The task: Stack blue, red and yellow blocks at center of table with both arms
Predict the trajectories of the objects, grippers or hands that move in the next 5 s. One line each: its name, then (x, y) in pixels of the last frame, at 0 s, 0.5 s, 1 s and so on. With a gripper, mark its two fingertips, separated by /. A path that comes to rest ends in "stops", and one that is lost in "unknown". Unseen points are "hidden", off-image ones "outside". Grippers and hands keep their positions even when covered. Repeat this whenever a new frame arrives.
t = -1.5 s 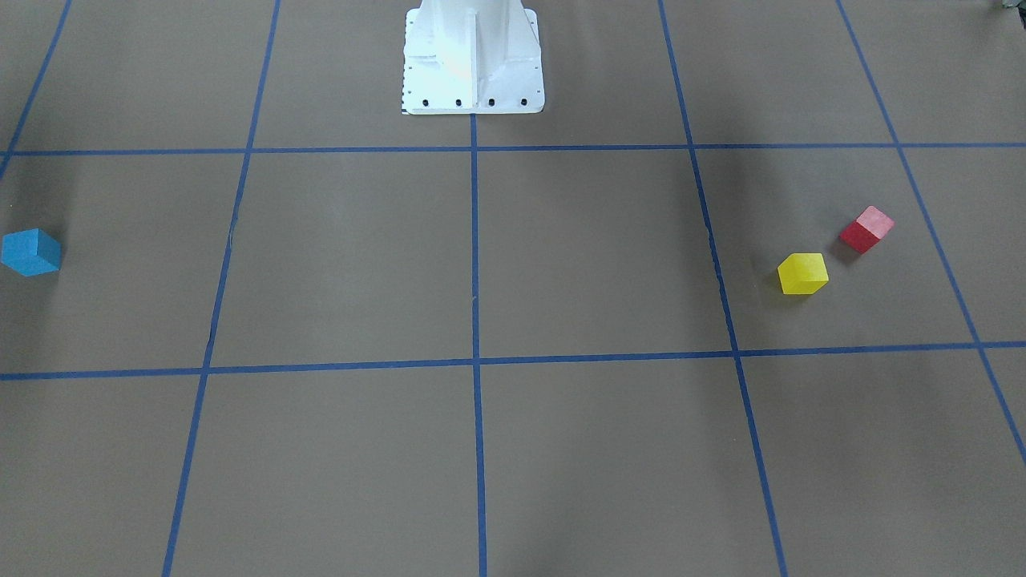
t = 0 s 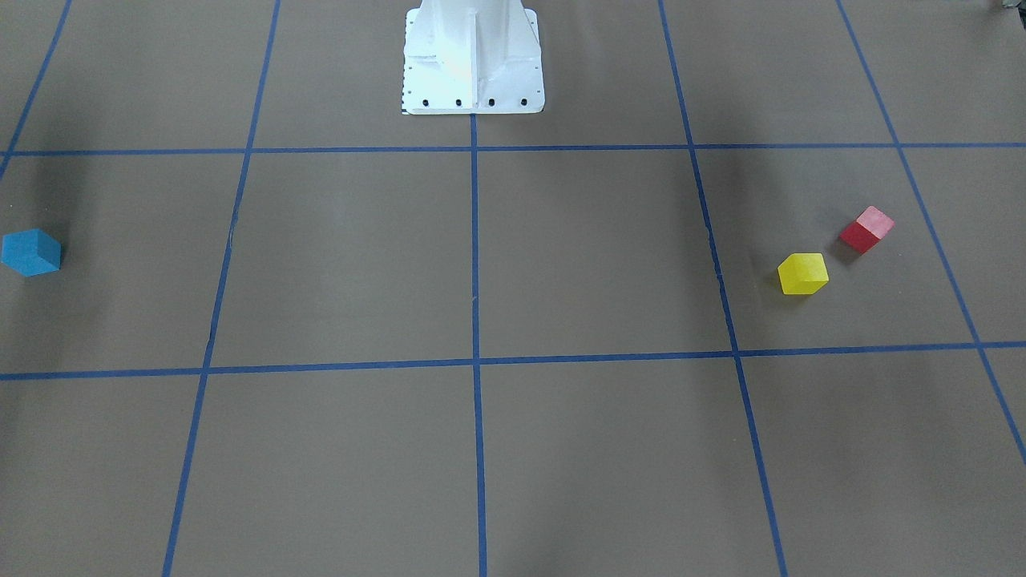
blue block: (30, 252) (30, 252) (30, 252) (30, 254) (74, 254) (183, 253) (296, 257) (415, 270) (461, 279) (472, 283) (473, 284)
robot's right gripper: outside (25, 245)/outside (46, 241)/outside (55, 240)/outside (56, 246)/(22, 256) (137, 250)/(99, 261) (366, 248)/(329, 251) (462, 268)/(429, 270) (485, 274)/(453, 276) (501, 278)/(455, 281) (482, 281)/(418, 284)

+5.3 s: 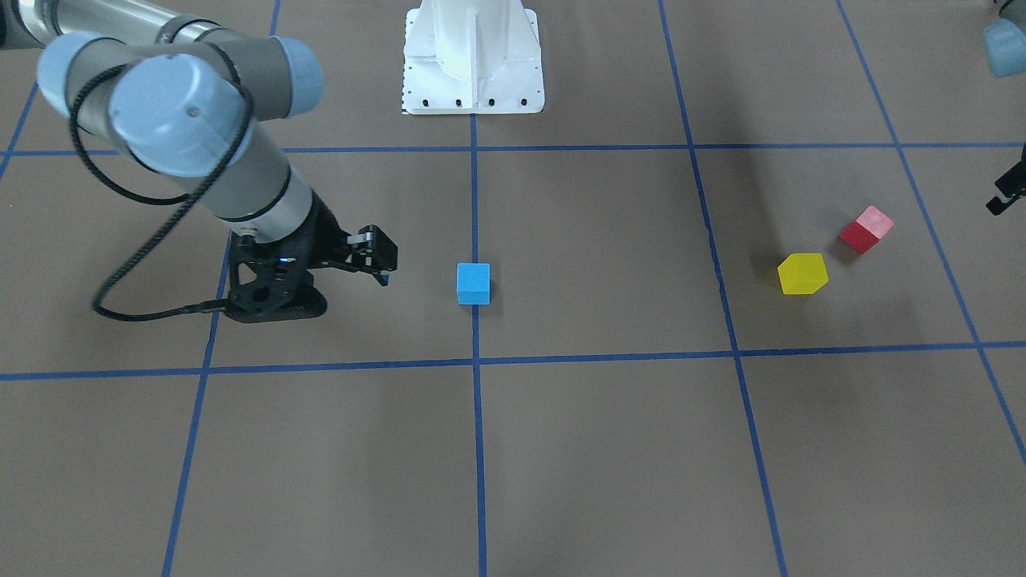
red block: (866, 229) (866, 229) (866, 229) (865, 229) (865, 228) (864, 227) (851, 223) (674, 221) (520, 247) (472, 260) (471, 267)
robot's left gripper: outside/(996, 211) (958, 211)/(921, 230) (902, 213)/(866, 232) (893, 214)/(856, 233) (889, 217)/(853, 236) (880, 221)/(856, 232) (880, 215)/(845, 222) (653, 219)/(615, 219) (507, 247)/(470, 245) (488, 263)/(453, 260) (492, 270)/(457, 267)
robot's right gripper: (402, 280)/(334, 286) (279, 296)/(206, 304) (237, 304)/(163, 314) (233, 308)/(159, 317) (240, 306)/(167, 315) (240, 305)/(167, 314) (225, 306)/(152, 315) (171, 311)/(96, 322) (130, 313)/(54, 325) stops

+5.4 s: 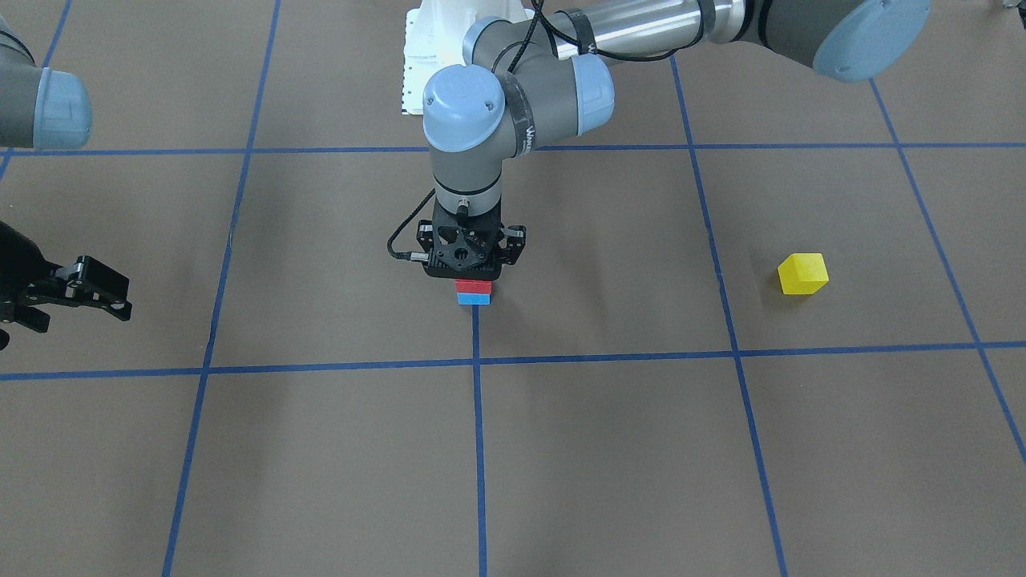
yellow block: (803, 274) (803, 274) (803, 274) (803, 274) (803, 274) (803, 274) (803, 274) (804, 273) (795, 267) (744, 249) (634, 250)
robot's left gripper: (492, 275)/(457, 272) (503, 270)/(442, 265) (650, 252)/(584, 241) (804, 233)/(744, 223) (834, 243)/(775, 237) (838, 256)/(780, 251) (836, 268)/(779, 264) (836, 278)/(782, 273) (823, 273)/(790, 272) (761, 242)/(721, 244) (597, 224)/(557, 225)

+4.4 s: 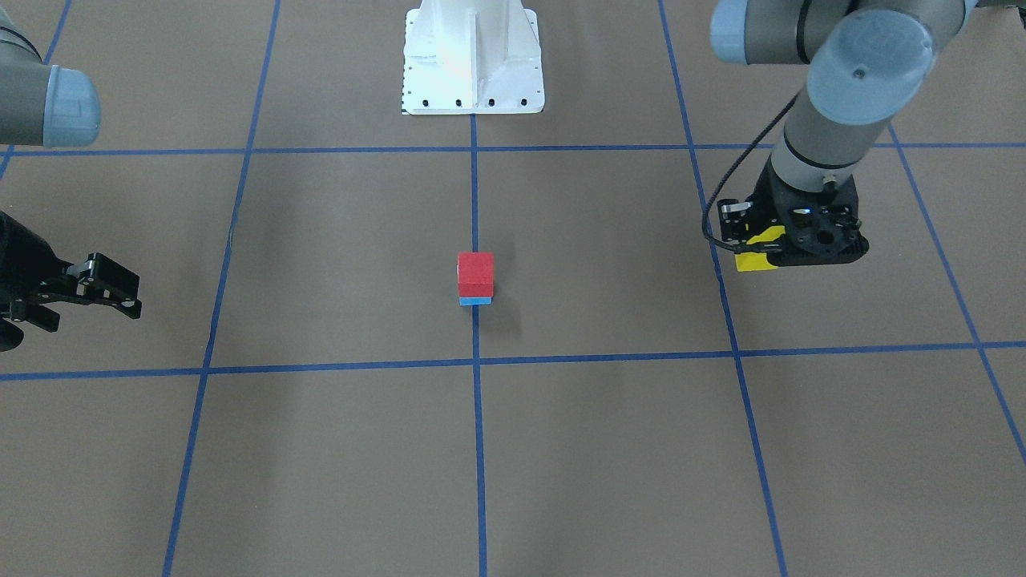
yellow block: (760, 248) (650, 250) (540, 251) (482, 254) (476, 257) stops
robot's left gripper: (778, 247)/(738, 249) (620, 224)/(579, 225) (524, 244)/(487, 245) (504, 258)/(468, 259) (497, 261)/(461, 262) (491, 265)/(455, 266) (504, 258)/(441, 259) (578, 213)/(504, 212) (844, 224)/(767, 220) outside/(996, 227) outside
robot's right gripper: (137, 311)/(62, 323) (133, 311)/(57, 323) (131, 311)/(55, 323) (130, 312)/(54, 323) (129, 313)/(54, 324) (130, 314)/(54, 325) (130, 313)/(54, 324) (115, 315)/(38, 327) (53, 331)/outside outside outside

